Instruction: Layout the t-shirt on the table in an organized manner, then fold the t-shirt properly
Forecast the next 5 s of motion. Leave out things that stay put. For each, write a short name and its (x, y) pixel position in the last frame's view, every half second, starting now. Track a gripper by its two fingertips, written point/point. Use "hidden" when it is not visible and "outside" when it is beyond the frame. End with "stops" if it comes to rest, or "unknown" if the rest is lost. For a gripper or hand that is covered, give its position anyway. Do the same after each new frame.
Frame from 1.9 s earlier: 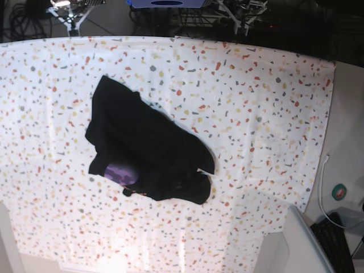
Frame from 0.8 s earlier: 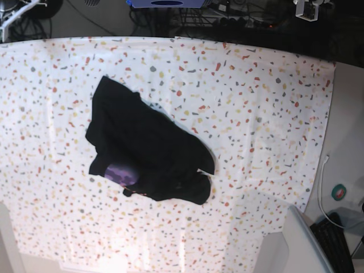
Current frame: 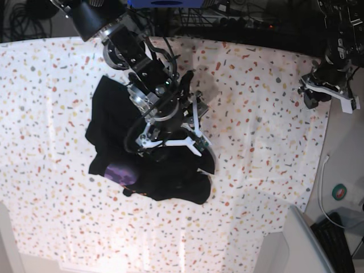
black t-shirt: (147, 147) (147, 147) (151, 155) (121, 158) (103, 159) (98, 159) (98, 159) (98, 159) (125, 138) (140, 120) (145, 116)
robot's left gripper: (322, 100)/(310, 105) (324, 101)/(312, 106) (256, 125)/(256, 125) (151, 147)/(151, 147) (212, 137)/(212, 137) (252, 125)/(252, 125) (171, 108)/(141, 100) (143, 130)/(116, 123) (212, 129)/(209, 129) (227, 111)/(224, 110) (230, 97)/(227, 97)
robot's right gripper: (194, 136)/(170, 157) (173, 143)/(173, 143) (144, 165)/(143, 165) (59, 189)/(58, 189) (5, 184)/(4, 184) (14, 172)/outside (32, 124)/(7, 113) (28, 133)/(12, 118) (17, 110)/(17, 110) (38, 81)/(38, 81) (39, 96)/(23, 93)

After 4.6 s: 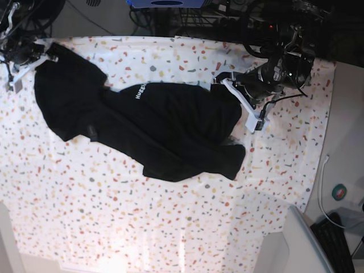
black t-shirt: (142, 117) (146, 116) (149, 115) (135, 191) (141, 191) (155, 148) (156, 141) (156, 140) (157, 142) (158, 144) (159, 147)
robot's left gripper: (228, 102)/(225, 102) (229, 97)/(226, 97) (238, 101)/(235, 101) (235, 215)/(232, 215) (235, 191)/(233, 191) (253, 108)/(250, 107) (266, 108)/(234, 106) (322, 104)/(290, 114) (324, 97)/(294, 109) (324, 95)/(294, 108) (251, 111)/(251, 111)
robot's right gripper: (42, 71)/(41, 71) (41, 105)/(24, 103) (42, 90)/(42, 90) (1, 183)/(0, 183) (5, 161)/(4, 161) (44, 97)/(43, 97) (43, 115)/(20, 115) (64, 157)/(40, 158) (114, 163)/(92, 169) (110, 152)/(106, 153) (106, 161)/(105, 161)

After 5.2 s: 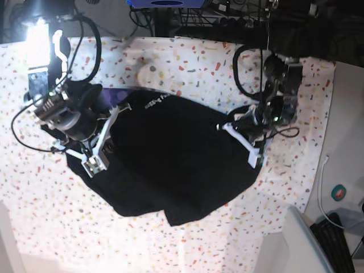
black t-shirt: (159, 148) (154, 141) (149, 134) (147, 130) (147, 130) (150, 124) (155, 118) (155, 117) (155, 117) (155, 117) (156, 112)
robot's left gripper: (235, 133)/(235, 133) (252, 165)/(252, 166) (355, 92)/(354, 92) (350, 76)/(350, 76) (350, 78)/(350, 78) (350, 78)/(349, 78) outside (315, 102)/(291, 110) (261, 101)/(231, 101) (241, 102)/(238, 102) (254, 102)/(253, 102)
robot's right gripper: (112, 155)/(111, 155) (172, 98)/(172, 98) (184, 60)/(175, 70) (152, 171)/(138, 174) (164, 166)/(152, 165) (181, 172)/(180, 172) (256, 91)/(254, 95) (162, 139)/(143, 150) (62, 121)/(43, 121) (62, 73)/(48, 68) (72, 71)/(71, 71)

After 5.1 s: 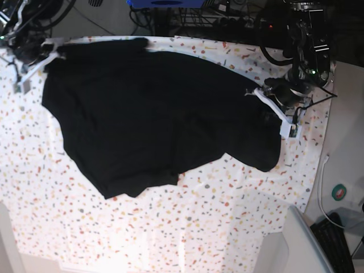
black t-shirt: (156, 111) (145, 169) (108, 264) (124, 191) (129, 169) (134, 152) (134, 152) (134, 152) (138, 152) (137, 148) (136, 146)
robot's left gripper: (260, 117)/(259, 116) (227, 228)/(226, 228) outside (227, 182)/(225, 182) (228, 124)/(227, 124) (271, 108)/(248, 112) (215, 150)/(215, 150) (203, 124)/(203, 124) (247, 115)/(247, 115) (286, 76)/(286, 76) (277, 108)/(277, 108)
robot's right gripper: (52, 74)/(51, 74) (1, 200)/(0, 199) outside (0, 151)/outside (27, 119)/(26, 119) (16, 106)/(8, 104) (46, 137)/(42, 137) (66, 128)/(66, 128) (65, 128)/(65, 128) (63, 129)/(63, 129) (33, 112)/(29, 112)

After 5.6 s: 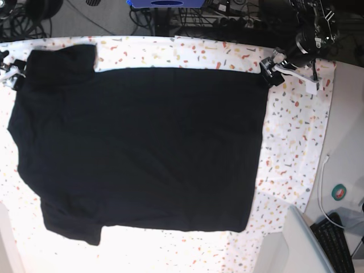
black t-shirt: (136, 146) (136, 146) (140, 138) (145, 127) (145, 148) (144, 156) (144, 156) (144, 156) (144, 156) (144, 155) (141, 152)
robot's left gripper: (283, 75)/(262, 87) (254, 86)/(246, 89) (254, 83)/(253, 83) (278, 74)/(277, 74) (279, 114)/(278, 114) (274, 128)/(274, 128) (263, 138)/(263, 138) (293, 142)/(272, 160) (319, 88)/(316, 90) (313, 85)/(313, 85) (314, 82)/(314, 82)
robot's right gripper: (16, 91)/outside (23, 87)/(8, 80) (32, 77)/(26, 74) (22, 69)/(22, 69) (27, 117)/(26, 117) (37, 134)/(36, 133) (40, 136)/(39, 136) (18, 127)/outside (49, 102)/(33, 96) (43, 93)/(42, 93) (44, 96)/(32, 92)

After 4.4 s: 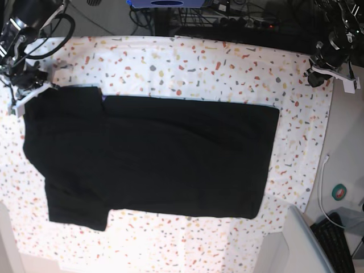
black t-shirt: (144, 156) (141, 152) (141, 152) (141, 152) (141, 152) (141, 152) (141, 152) (141, 152) (143, 147) (148, 123) (148, 120)
robot's left gripper: (313, 85)/(313, 85) (313, 85)/(313, 85) (314, 80)/(314, 80) (314, 81)/(314, 81) (314, 83)/(314, 83) (314, 83)/(314, 83) (282, 98)/(262, 105) (270, 114)/(256, 121) (267, 104)/(266, 105) (277, 81)/(276, 82) (285, 80)/(277, 82)
robot's right gripper: (44, 97)/(43, 97) (43, 96)/(34, 93) (38, 93)/(38, 93) (39, 95)/(38, 94) (43, 136)/(42, 136) (42, 155)/(41, 155) (39, 118)/(24, 110) (24, 105)/(18, 91) (21, 98)/(20, 97) (20, 78)/(19, 77) (20, 78)/(12, 69)

